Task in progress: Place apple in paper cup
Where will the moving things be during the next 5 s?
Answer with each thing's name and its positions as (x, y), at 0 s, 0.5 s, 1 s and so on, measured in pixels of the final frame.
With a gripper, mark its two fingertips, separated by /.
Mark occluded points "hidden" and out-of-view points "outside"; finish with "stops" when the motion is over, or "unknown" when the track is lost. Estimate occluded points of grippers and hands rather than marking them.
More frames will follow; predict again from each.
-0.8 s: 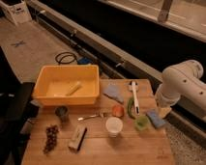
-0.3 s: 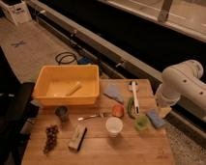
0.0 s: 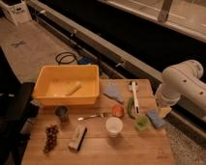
robot's right gripper: (160, 118)/(155, 99) (160, 118)/(155, 99) (160, 118)/(155, 99) (158, 117)/(153, 98) (138, 115)/(131, 97) (133, 116)/(125, 97) (133, 113)/(126, 95) (132, 112)/(125, 94) (130, 113)/(123, 96) (122, 116)/(115, 100) (120, 119)/(114, 103)

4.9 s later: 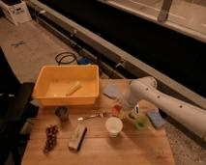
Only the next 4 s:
red apple: (118, 111) (118, 111) (120, 110) (122, 104) (122, 103) (117, 112) (113, 118) (114, 122) (115, 126)
robot's right gripper: (120, 119)/(114, 103) (119, 121)/(114, 105) (118, 116)/(116, 110) (120, 106)/(119, 105) (123, 103)/(122, 101) (117, 115)/(114, 110) (115, 128)/(107, 114) (119, 132)/(106, 111) (121, 128)/(109, 108)

